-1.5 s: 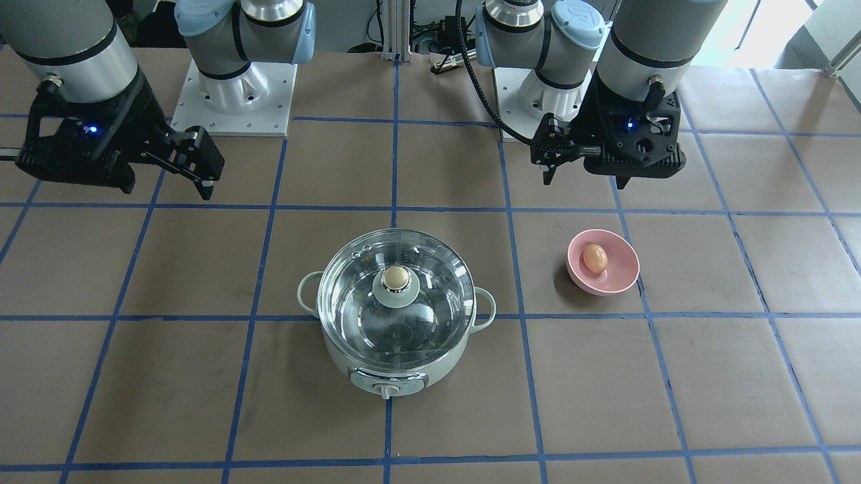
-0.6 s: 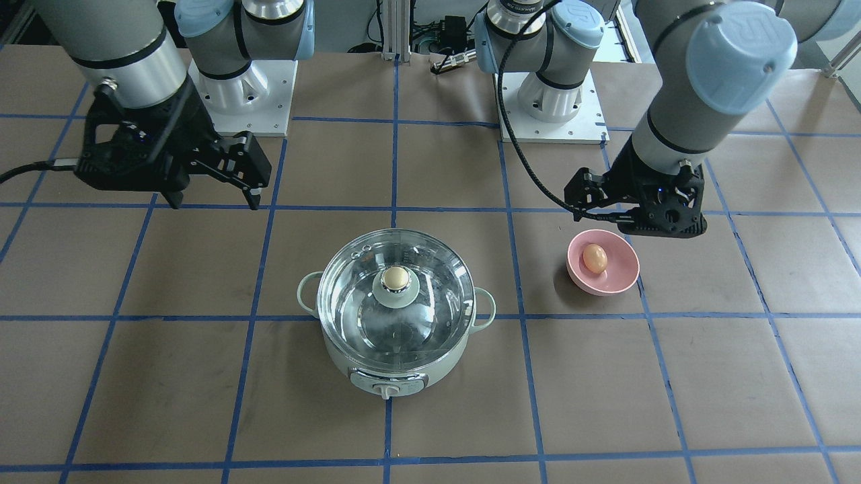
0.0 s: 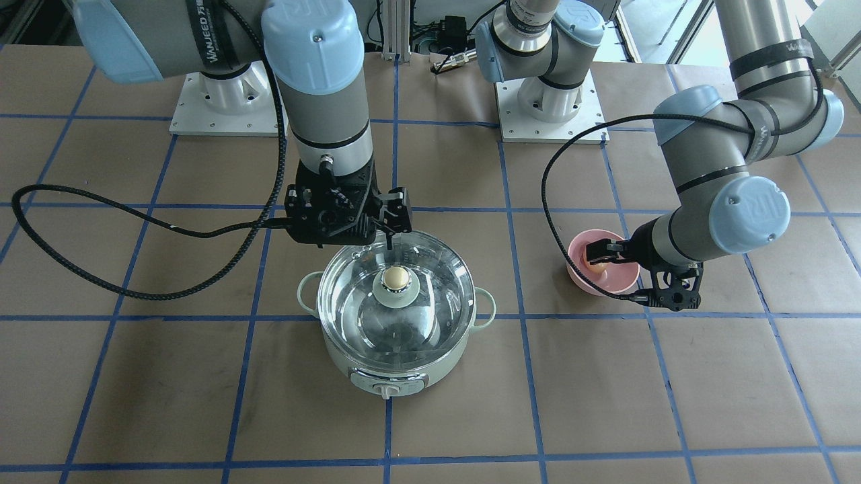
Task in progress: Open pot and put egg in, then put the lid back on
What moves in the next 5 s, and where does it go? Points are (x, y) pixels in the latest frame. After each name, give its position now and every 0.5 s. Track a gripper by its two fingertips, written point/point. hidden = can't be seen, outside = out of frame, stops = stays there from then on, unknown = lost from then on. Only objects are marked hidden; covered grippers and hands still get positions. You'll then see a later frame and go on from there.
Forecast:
glass pot lid with knob: (397, 298) (397, 298) (397, 298) (397, 298) (397, 298) (397, 298) (336, 286) (241, 268) (130, 249) (109, 247) (104, 246)
brown egg: (595, 258) (595, 258) (595, 258) (594, 257) (593, 256) (592, 254) (603, 251) (597, 247) (520, 245) (428, 261) (396, 288)
robot's left gripper: (641, 261)/(593, 259) (617, 253)/(574, 252) (616, 254)/(574, 253) (617, 258)/(576, 257) (611, 259)/(574, 259) (601, 260)/(581, 259) (610, 255)/(589, 255) (618, 243)/(594, 242) (524, 236)/(498, 238) (428, 254)/(403, 258) (404, 289)/(380, 293)
robot's right gripper: (384, 247)/(321, 245) (420, 263)/(362, 260) (425, 275)/(371, 273) (426, 281)/(371, 280) (423, 283)/(373, 282) (412, 284)/(380, 284) (384, 274)/(350, 274) (253, 243)/(214, 244) (138, 218)/(94, 220) (117, 216)/(73, 218) (118, 216)/(73, 218)

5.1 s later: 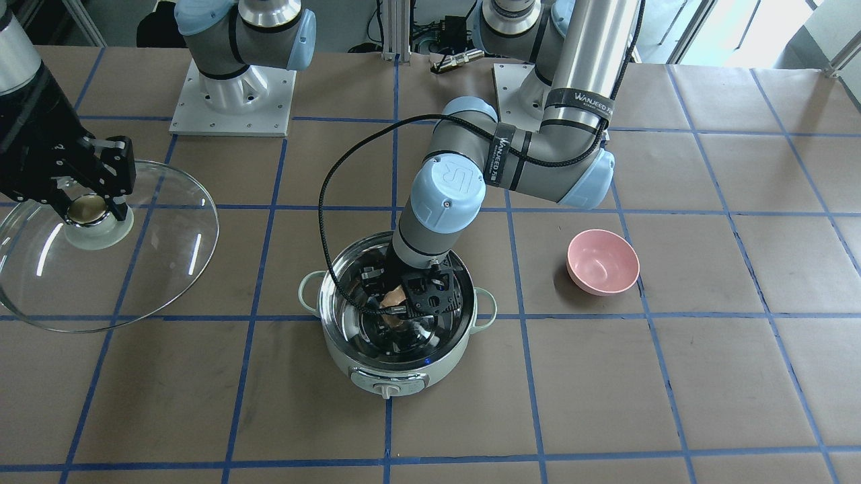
glass pot lid with knob: (104, 246) (104, 246) (105, 246) (106, 246) (186, 259) (266, 273) (346, 286) (367, 290) (388, 294) (398, 296) (398, 297)
brown egg: (393, 296) (389, 299) (386, 303) (382, 307) (388, 301) (394, 296) (400, 290) (409, 286) (419, 282) stops
robot's left gripper: (403, 292)/(380, 297) (404, 296)/(380, 300) (417, 285)/(368, 293) (432, 234)/(378, 242) (475, 165)/(419, 170) (537, 142)/(477, 140) (613, 159)/(550, 152) (619, 164)/(554, 156) stops
robot's right gripper: (118, 216)/(73, 218) (118, 216)/(73, 218) (119, 216)/(75, 219) (120, 216)/(76, 218) (124, 214)/(79, 217) (225, 226)/(185, 229) (357, 263)/(322, 263) (398, 280)/(365, 280) (410, 280)/(378, 280) stops

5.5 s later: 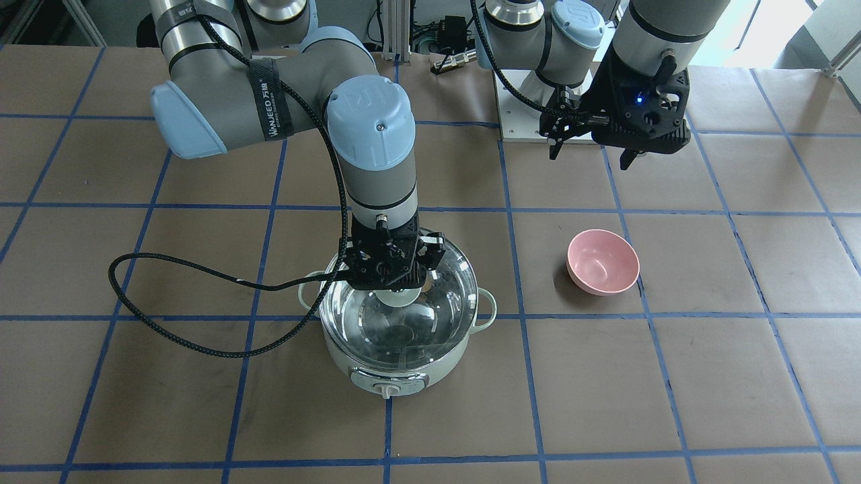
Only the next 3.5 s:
robot's right gripper: (412, 282)/(381, 283) (412, 283)/(381, 285) (410, 280)/(379, 281) (417, 276)/(372, 278) (397, 241)/(336, 241) (252, 220)/(181, 212) (203, 200)/(130, 190) (203, 201)/(131, 190)

